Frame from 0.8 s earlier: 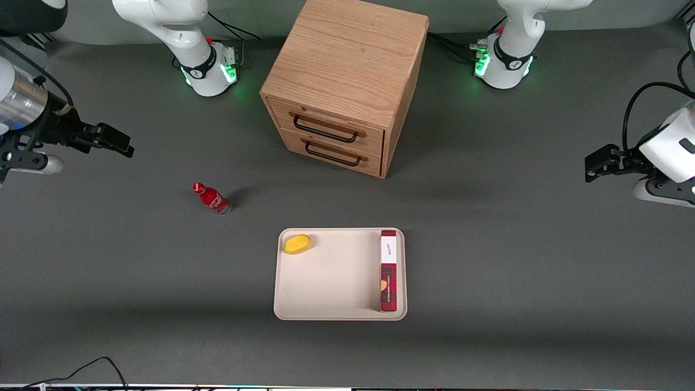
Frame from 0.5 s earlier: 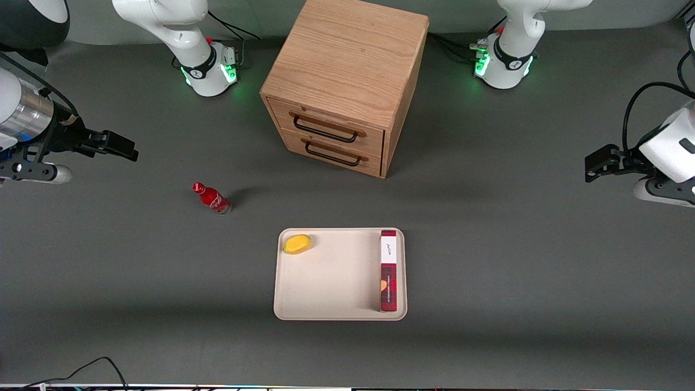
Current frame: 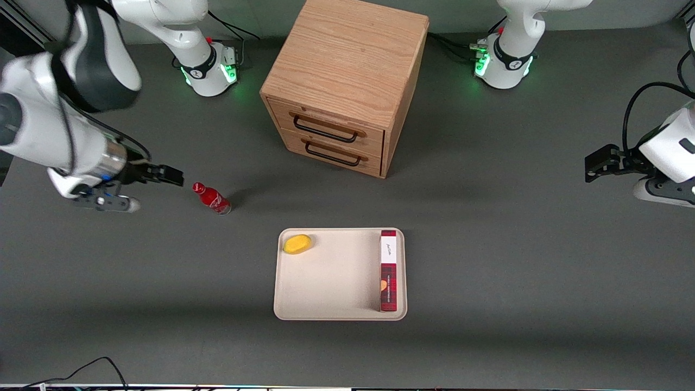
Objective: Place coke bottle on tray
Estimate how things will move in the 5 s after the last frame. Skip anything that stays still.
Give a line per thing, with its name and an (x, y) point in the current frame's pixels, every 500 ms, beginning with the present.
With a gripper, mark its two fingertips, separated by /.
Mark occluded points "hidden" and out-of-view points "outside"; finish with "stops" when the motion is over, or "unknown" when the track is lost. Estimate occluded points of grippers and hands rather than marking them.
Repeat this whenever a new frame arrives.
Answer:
red coke bottle: (213, 199) (213, 199) (213, 199) (213, 199) (191, 183) (177, 184) (231, 239) (278, 280) (287, 289) stops
gripper: (147, 179)/(181, 182) (178, 192)/(207, 195) (189, 193)/(217, 197) (200, 196)/(214, 197) (184, 184)/(200, 185) (137, 166)/(157, 166) (218, 235)/(235, 241) (270, 277)/(284, 286) (272, 281)/(290, 293) (226, 237)/(260, 251) (117, 145)/(162, 150)

